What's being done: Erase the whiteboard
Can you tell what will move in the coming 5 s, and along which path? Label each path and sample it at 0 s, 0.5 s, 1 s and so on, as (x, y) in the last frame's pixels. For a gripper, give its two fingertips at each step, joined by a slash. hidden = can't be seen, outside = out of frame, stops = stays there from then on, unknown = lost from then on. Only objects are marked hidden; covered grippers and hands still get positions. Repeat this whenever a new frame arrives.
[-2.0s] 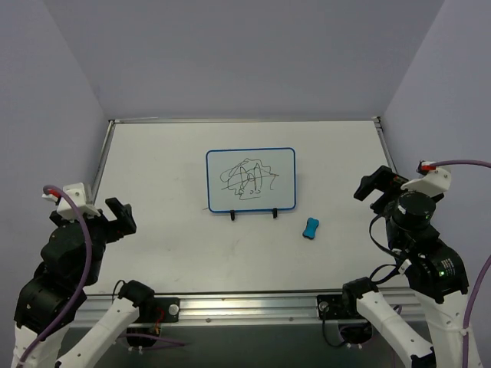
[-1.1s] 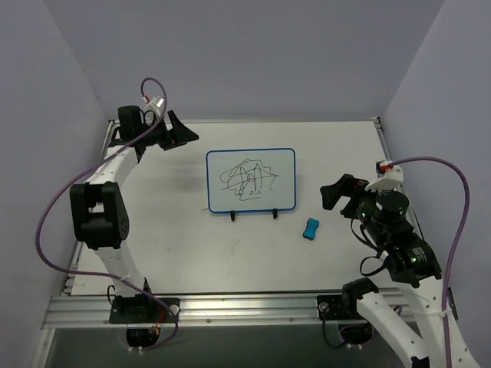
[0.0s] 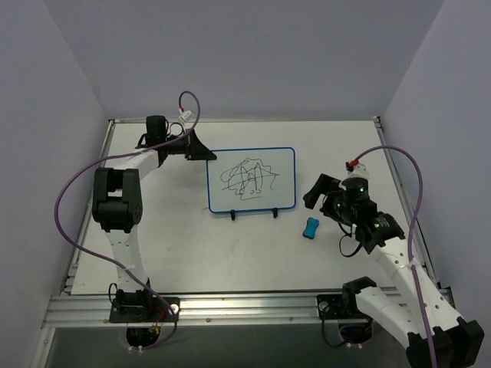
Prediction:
left gripper: (196, 132)/(217, 158) (201, 149)/(216, 163) (206, 160)/(212, 165) (207, 163)/(209, 166) (207, 163)/(210, 166) (208, 163)/(210, 166) stops
right gripper: (308, 207)/(324, 213) (296, 217)/(315, 222) (298, 223)/(317, 227) (301, 226)/(317, 230) (296, 220)/(307, 223) (262, 194)/(273, 195) (220, 181)/(231, 180) (214, 180)/(225, 179) (248, 158)/(259, 159) (211, 188)/(222, 186) (227, 180)/(238, 179)

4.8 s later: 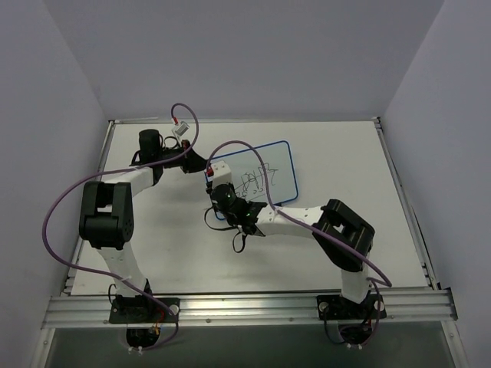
blue bone-shaped eraser: hidden hidden (272, 161) hidden hidden hidden hidden hidden (263, 197) hidden (278, 182)
right gripper: (209, 189)/(219, 188) (263, 161)/(274, 163) (268, 159)/(278, 162) (219, 188)/(230, 187) (230, 185)/(241, 186) (260, 174)/(271, 176) (262, 179)/(273, 181) (260, 190)/(271, 192) (252, 191)/(263, 193) (256, 184)/(267, 186) (273, 181)/(283, 184)

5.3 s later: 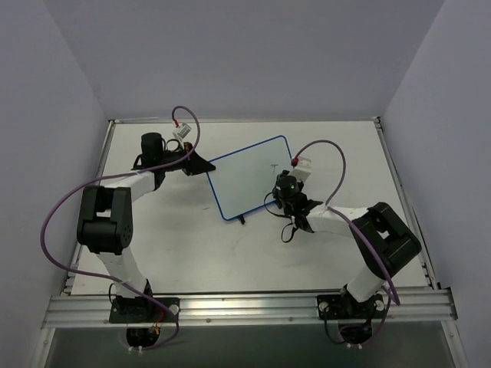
blue bone-shaped eraser: (282, 182) (260, 188) (270, 184) (279, 178) (288, 174) (268, 171) (256, 173) (296, 174) (322, 183) (342, 196) (341, 200)
right gripper: (276, 181)/(287, 184) (256, 187)/(266, 190) (265, 182)/(275, 186) (275, 176)/(285, 181) (283, 173)/(293, 177) (264, 169)/(274, 173) (252, 171)/(262, 174) (291, 172)/(301, 176) (317, 181)/(327, 186) (334, 192)/(349, 199) (330, 193)/(350, 202)

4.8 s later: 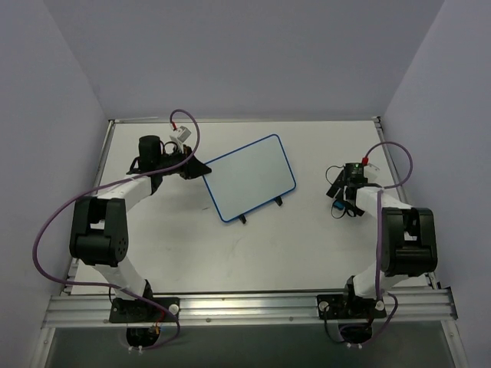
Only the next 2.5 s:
left gripper: (210, 168)/(213, 171) (202, 160)/(211, 169) (194, 152)/(209, 167) (147, 127)/(165, 139) (107, 187)/(130, 186) (86, 219)/(112, 209)
right gripper: (328, 195)/(349, 203) (332, 191)/(351, 199) (336, 187)/(352, 195) (336, 186)/(352, 195) (357, 200)/(374, 210) (365, 208)/(383, 218)

